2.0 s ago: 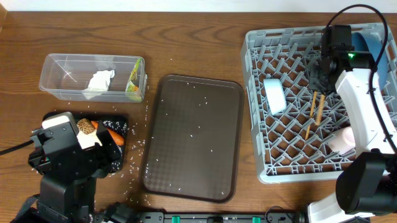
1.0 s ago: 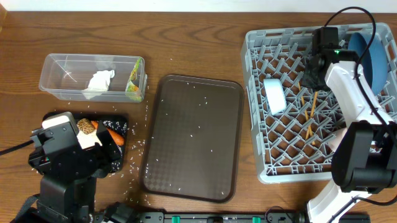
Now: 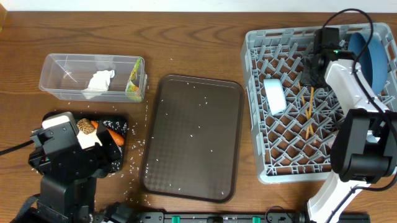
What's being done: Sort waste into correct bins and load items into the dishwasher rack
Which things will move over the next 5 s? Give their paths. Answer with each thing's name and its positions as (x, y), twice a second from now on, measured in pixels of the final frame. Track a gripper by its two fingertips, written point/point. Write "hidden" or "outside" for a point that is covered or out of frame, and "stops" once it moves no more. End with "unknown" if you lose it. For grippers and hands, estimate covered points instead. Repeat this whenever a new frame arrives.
robot's right gripper: (317, 80)/(317, 80) (308, 64)/(311, 65) (307, 75)/(317, 77) (303, 84)/(313, 86) (304, 85)/(311, 86) (305, 86)/(312, 88) (312, 83)/(318, 84) (314, 83)/(317, 83) (317, 76)/(317, 76) (316, 75)/(321, 75) (309, 81)/(318, 82)

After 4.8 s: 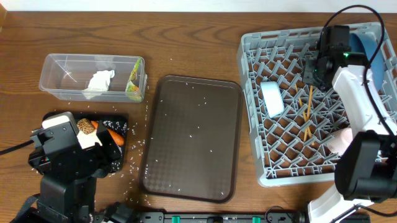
robot's right gripper: (313, 77)/(320, 78) (309, 81)/(315, 82) (314, 78)/(314, 78) (306, 66)/(318, 66) (279, 59)/(298, 56) (239, 112)/(269, 86) (272, 110)/(313, 87) (285, 122)/(325, 106) (279, 130)/(316, 119) (275, 130)/(310, 119) (273, 133)/(306, 123)

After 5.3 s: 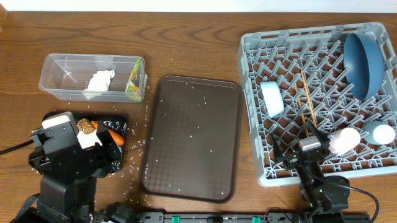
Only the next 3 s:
robot's left gripper: (60, 134)/(105, 122) (52, 139)/(99, 128) (70, 115)/(113, 111) (94, 122)/(132, 123) (105, 125)/(139, 126) (109, 127)/(142, 128) (109, 127)/(142, 128)

